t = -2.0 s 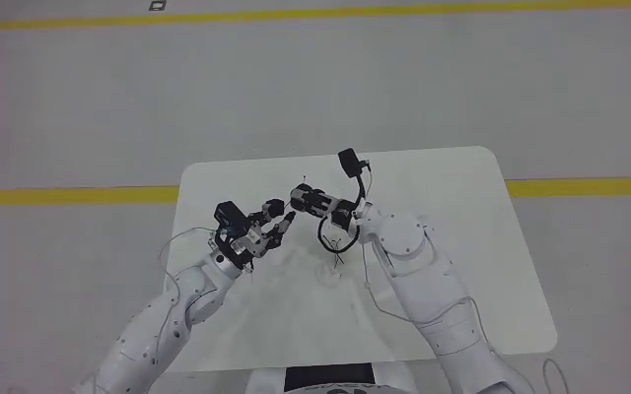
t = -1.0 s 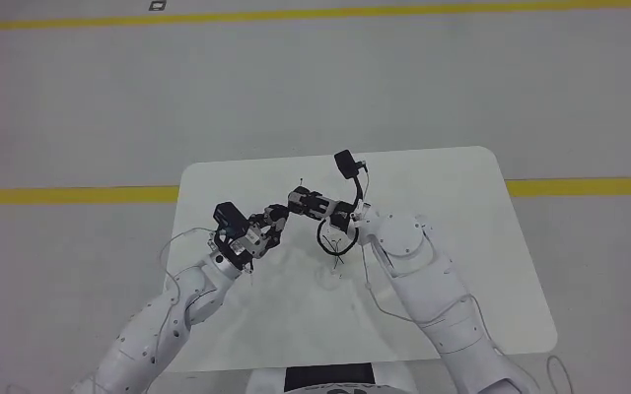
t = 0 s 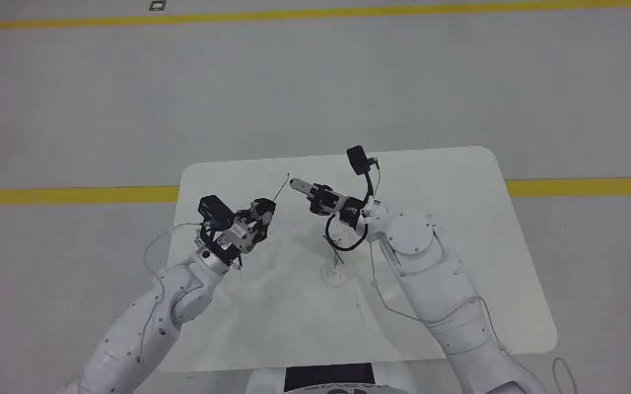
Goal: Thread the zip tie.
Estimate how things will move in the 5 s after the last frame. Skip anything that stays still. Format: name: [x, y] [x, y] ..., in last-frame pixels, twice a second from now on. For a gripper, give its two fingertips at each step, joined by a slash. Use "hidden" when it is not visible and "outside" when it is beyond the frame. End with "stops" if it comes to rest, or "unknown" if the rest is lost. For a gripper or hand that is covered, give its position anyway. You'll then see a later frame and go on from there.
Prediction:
black zip tie: [278, 193] [262, 195] [262, 197] [260, 199] [257, 204] [265, 225] [271, 242] [278, 244] [277, 239] stops
robot's left gripper: [273, 201]/[274, 201] [257, 199]/[257, 199] [260, 207]/[260, 207] [258, 203]/[258, 203] [251, 216]/[251, 216] [258, 241]/[258, 241] [258, 250]/[258, 250] [266, 254]/[266, 254] [265, 247]/[265, 247] stops
robot's right gripper: [291, 182]/[314, 201] [305, 185]/[324, 205] [302, 187]/[317, 212] [316, 191]/[319, 219] [308, 194]/[311, 221] [312, 206]/[306, 230] [313, 206]/[304, 230] [311, 208]/[300, 233] [311, 210]/[300, 236] [301, 217]/[296, 232] [298, 224]/[296, 232]

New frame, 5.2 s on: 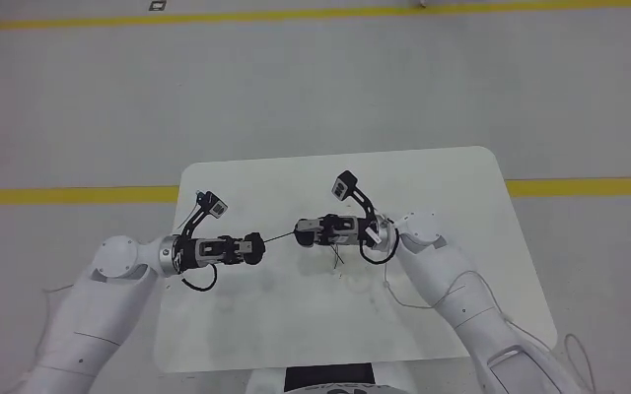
robot's left gripper: [265, 247]/[265, 247] [265, 247]/[265, 247] [265, 247]/[265, 247] [264, 252]/[253, 242] [265, 253]/[251, 241] [275, 253]/[254, 239] [279, 251]/[258, 236] [279, 251]/[259, 236] [282, 246]/[276, 240] stops
robot's right gripper: [296, 226]/[295, 232] [294, 230]/[294, 231] [294, 229]/[294, 230] [300, 222]/[299, 223] [298, 222]/[298, 223] [287, 231]/[287, 231] [283, 230]/[283, 231] [283, 231]/[283, 232] [283, 233]/[283, 234] [284, 235]/[284, 236] [289, 233]/[289, 234]

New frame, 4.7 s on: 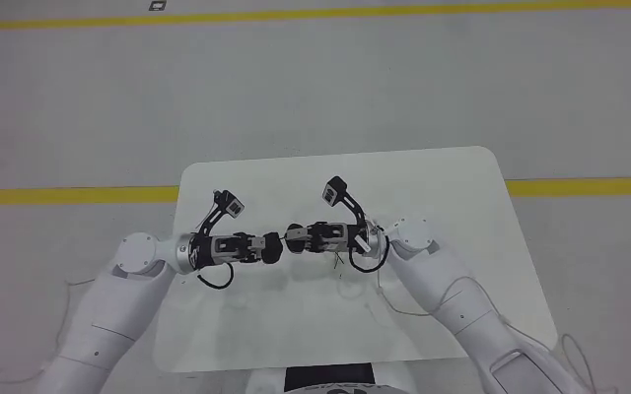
robot's left gripper: [282, 247]/[278, 242] [281, 246]/[277, 241] [280, 242]/[278, 239] [280, 242]/[278, 239] [279, 239]/[277, 235] stops

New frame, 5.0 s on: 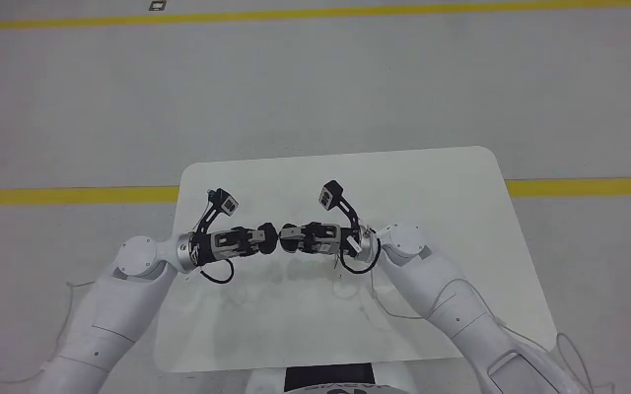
black zip tie: [264, 235] [263, 236] [262, 237] [256, 242] [249, 247] stops
robot's left gripper: [277, 235]/[277, 234] [277, 235]/[277, 235] [276, 236]/[276, 236] [276, 240]/[276, 240] [259, 247]/[259, 247] stops
robot's right gripper: [279, 234]/[279, 235] [279, 235]/[278, 236] [296, 216]/[289, 242] [302, 213]/[294, 240] [289, 222]/[291, 245] [283, 226]/[287, 248] [275, 230]/[280, 248] [275, 238]/[275, 253] [267, 244]/[267, 251] stops

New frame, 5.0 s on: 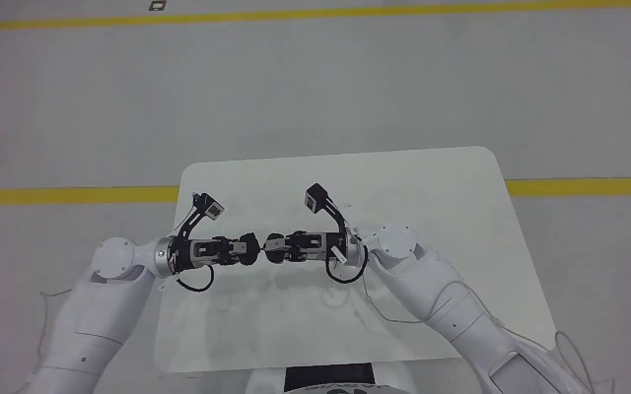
black zip tie: [247, 248] [247, 249] [247, 249] [250, 246] [252, 244] [257, 238] [256, 242] [253, 243] stops
robot's right gripper: [264, 247]/[264, 247] [262, 248]/[262, 251] [262, 249]/[262, 250] [265, 244]/[266, 245] [268, 241]/[268, 241] [273, 233]/[273, 233] [271, 238]/[271, 238] [267, 240]/[267, 241] stops

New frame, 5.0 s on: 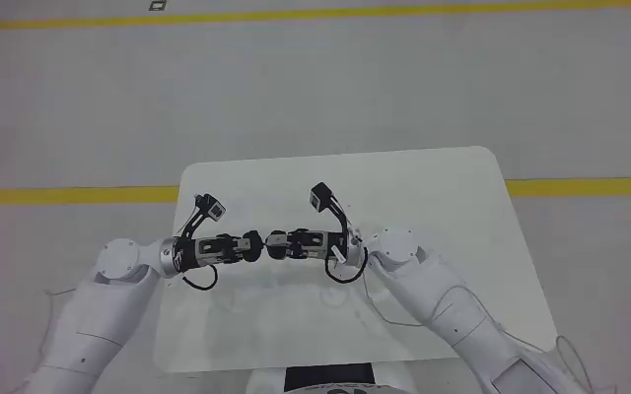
black zip tie: [250, 244] [245, 251] [236, 249] [231, 247] stops
robot's left gripper: [263, 243]/[263, 243] [259, 250]/[259, 250] [257, 248]/[257, 248] [245, 246]/[245, 246] stops
robot's right gripper: [266, 241]/[266, 243] [283, 222]/[286, 243] [283, 222]/[287, 243] [283, 222]/[287, 243] [283, 222]/[287, 243] [279, 230]/[301, 243] [287, 238]/[320, 246] [292, 250]/[334, 245] [295, 262]/[339, 251] stops

